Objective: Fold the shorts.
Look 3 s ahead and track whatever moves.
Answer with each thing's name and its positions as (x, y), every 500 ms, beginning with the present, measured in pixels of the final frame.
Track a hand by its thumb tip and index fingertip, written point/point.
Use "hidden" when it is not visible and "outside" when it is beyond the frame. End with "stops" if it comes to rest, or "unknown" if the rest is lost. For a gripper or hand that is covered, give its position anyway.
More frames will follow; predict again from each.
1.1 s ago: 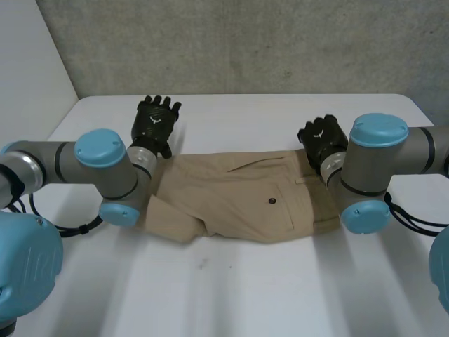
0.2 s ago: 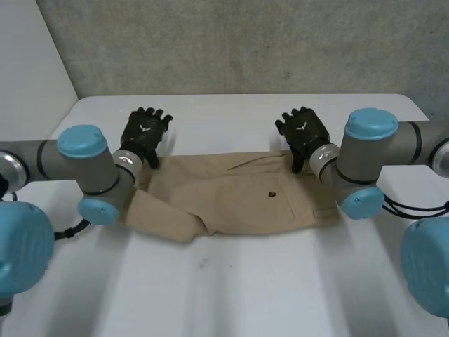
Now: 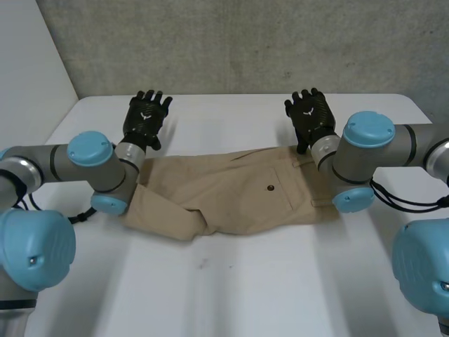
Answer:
tan shorts: (231, 192) (231, 192) (231, 192) (229, 191) (231, 191) (245, 195) (259, 200)
left robot hand: (158, 148)/(170, 98) (156, 153)/(172, 100) (163, 180)/(177, 130) (156, 166)/(171, 115) (148, 158)/(164, 104) (143, 173)/(158, 112) (138, 189)/(151, 120)
right robot hand: (300, 152)/(287, 103) (308, 144)/(293, 90) (316, 180)/(295, 124) (323, 194)/(301, 139) (333, 203)/(311, 151) (354, 194)/(335, 150) (375, 185)/(359, 149)

